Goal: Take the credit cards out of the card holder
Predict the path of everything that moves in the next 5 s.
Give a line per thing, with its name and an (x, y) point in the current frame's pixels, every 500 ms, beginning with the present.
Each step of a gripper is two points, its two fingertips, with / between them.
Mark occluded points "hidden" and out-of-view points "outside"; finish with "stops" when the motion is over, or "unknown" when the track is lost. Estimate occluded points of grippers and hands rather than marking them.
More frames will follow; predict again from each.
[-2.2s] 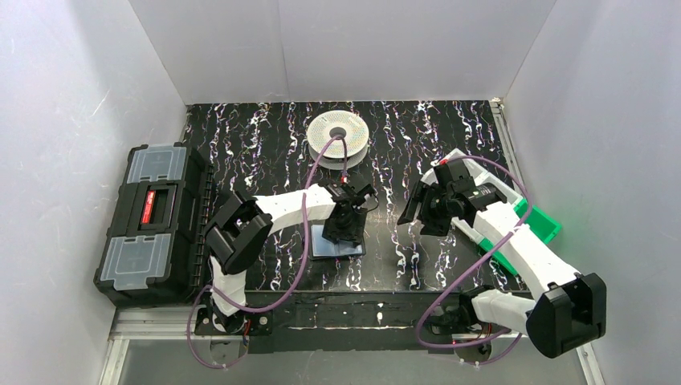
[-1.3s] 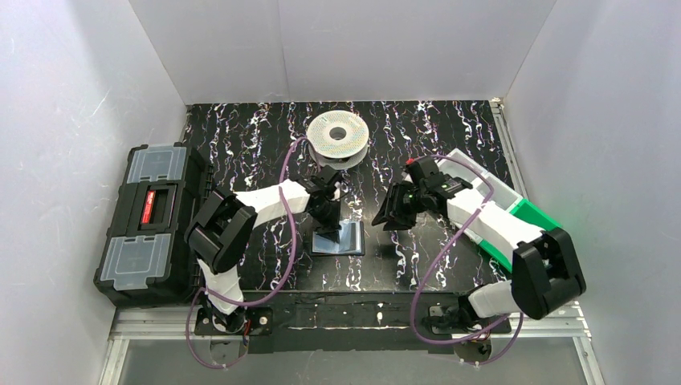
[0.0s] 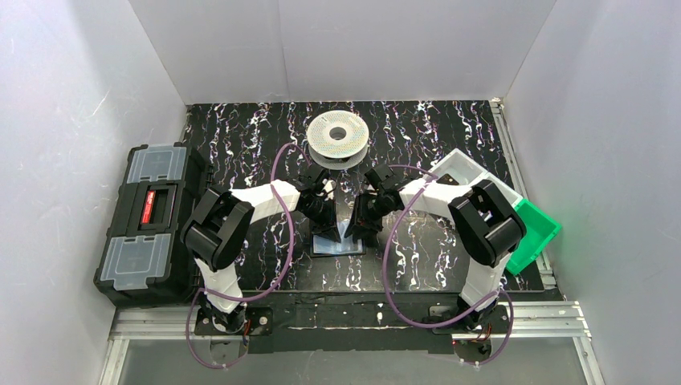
robot's left gripper: (340, 241)/(340, 241) (338, 242)/(340, 241) (317, 234)/(328, 233) (301, 229)/(311, 228) (305, 229)/(314, 228) (328, 222)/(336, 219) (334, 232)/(340, 229) (336, 235)/(340, 233) stops
robot's right gripper: (345, 235)/(352, 239) (346, 237)/(346, 237) (346, 232)/(346, 232) (316, 227)/(324, 229) (310, 229)/(326, 233) (338, 211)/(350, 216) (351, 227)/(353, 227) (353, 234)/(353, 234) stops

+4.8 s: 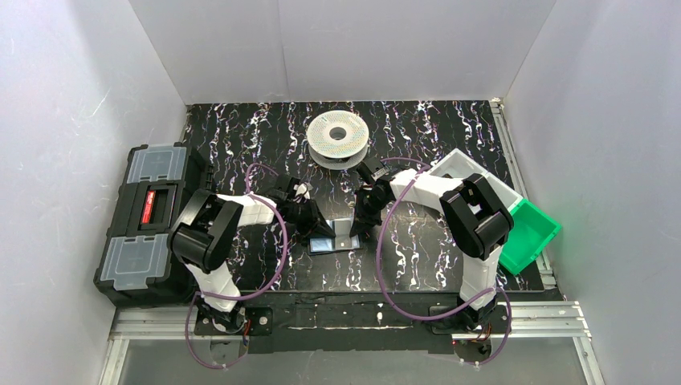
black credit card: (343, 233) (340, 233) (325, 235) (317, 230) (316, 217) (334, 173) (336, 169) (347, 181) (413, 181) (441, 183) (444, 185)
robot's left gripper: (335, 236)/(336, 236) (332, 235)/(332, 235) (320, 236)/(320, 236) (310, 230)/(310, 230) (315, 206)/(315, 206) (328, 173)/(328, 173) (331, 177)/(331, 177) (324, 188)/(336, 175) (312, 201)/(331, 190) (311, 202)/(330, 192) (310, 207)/(329, 197)
robot's right gripper: (351, 235)/(351, 235) (350, 235)/(350, 235) (349, 236)/(349, 236) (350, 234)/(350, 234) (336, 200)/(355, 207) (339, 177)/(348, 186) (342, 180)/(342, 180) (362, 188)/(362, 188) (437, 183)/(437, 183) (448, 181)/(448, 182) (445, 167)/(453, 180)

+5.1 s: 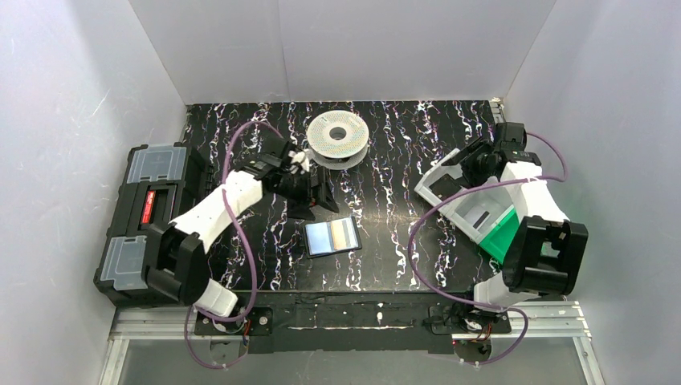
robot's left gripper: (317, 218)/(338, 212) (332, 230)/(350, 233) (331, 233)/(348, 238) (336, 236)/(339, 237) (334, 238)/(334, 238) (334, 238)/(334, 238) (334, 238)/(334, 238) (328, 238)/(331, 238) (314, 228)/(319, 228) (294, 219)/(300, 219) (296, 221)/(301, 221)
robot's right gripper: (444, 163)/(455, 180) (422, 178)/(435, 193) (415, 184)/(428, 199) (402, 191)/(417, 205) (375, 208)/(388, 216) (345, 225)/(356, 229) (340, 229)/(345, 231) (341, 229)/(341, 229) (337, 229)/(337, 229) (309, 227)/(309, 227) (310, 230)/(319, 232)

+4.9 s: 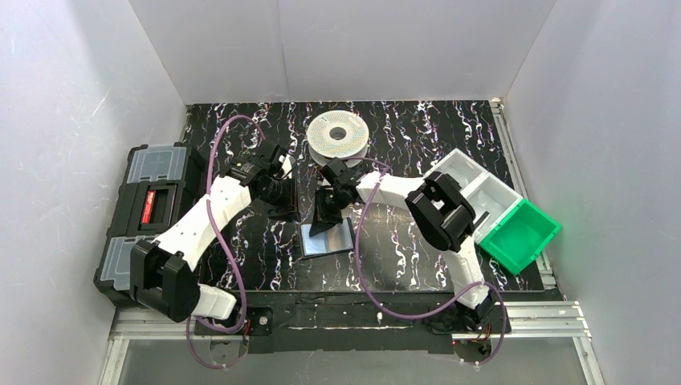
robot's left gripper: (294, 220)/(300, 220) (300, 226)/(302, 226) (305, 238)/(305, 238) (306, 239)/(306, 239) (306, 239)/(306, 239) (306, 239)/(306, 239) (306, 239)/(306, 239) (310, 236)/(310, 236) (321, 232)/(330, 232) (327, 232)/(343, 237) (332, 234)/(340, 237)
robot's right gripper: (310, 233)/(310, 233) (320, 223)/(331, 225) (340, 232)/(351, 234) (342, 233)/(348, 234) (337, 229)/(347, 231) (336, 230)/(344, 231) (326, 234)/(334, 236) (320, 236)/(329, 238) (339, 206)/(353, 214) (368, 211)/(381, 221) (370, 209)/(382, 219)

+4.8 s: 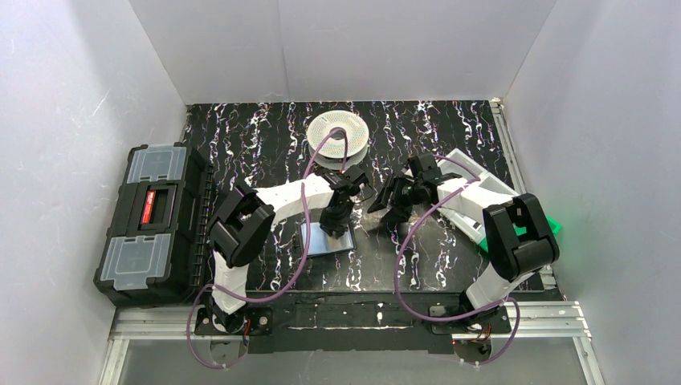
robot's left gripper: (333, 235)/(336, 237) (332, 236)/(332, 236) (332, 236)/(332, 236) (332, 236)/(332, 236) (314, 233)/(325, 233) (294, 227)/(301, 227) (295, 228)/(301, 228) (302, 219)/(308, 219) (314, 217)/(321, 216) (319, 236)/(324, 234) (317, 239)/(322, 237)
robot's right gripper: (368, 210)/(381, 220) (346, 218)/(355, 223) (336, 227)/(344, 231) (340, 233)/(340, 233) (338, 228)/(338, 228) (314, 230)/(314, 230) (304, 234)/(314, 236) (298, 230)/(315, 234) (321, 226)/(335, 230) (335, 229)/(342, 231) (333, 232)/(337, 232)

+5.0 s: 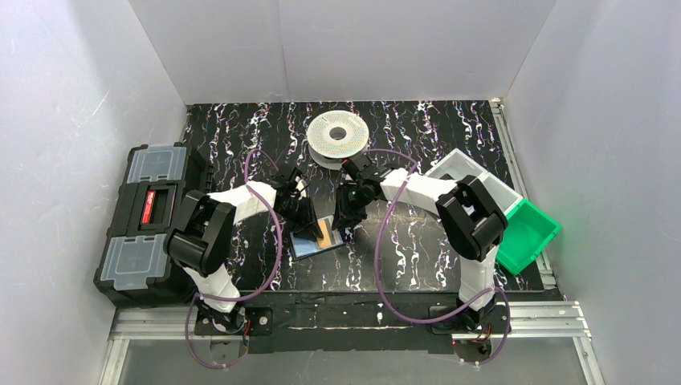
orange credit card: (325, 234) (324, 233) (323, 232) (322, 232) (322, 231) (317, 232) (316, 233) (317, 233) (318, 233) (314, 233) (310, 234)
robot's left gripper: (317, 239)/(322, 237) (318, 239)/(322, 237) (319, 239)/(322, 237) (319, 235)/(320, 234) (319, 233)/(319, 233) (309, 236)/(310, 236) (307, 237)/(308, 237) (311, 234)/(312, 233) (311, 235)/(311, 235) (303, 236)/(303, 236) (298, 232)/(298, 232)

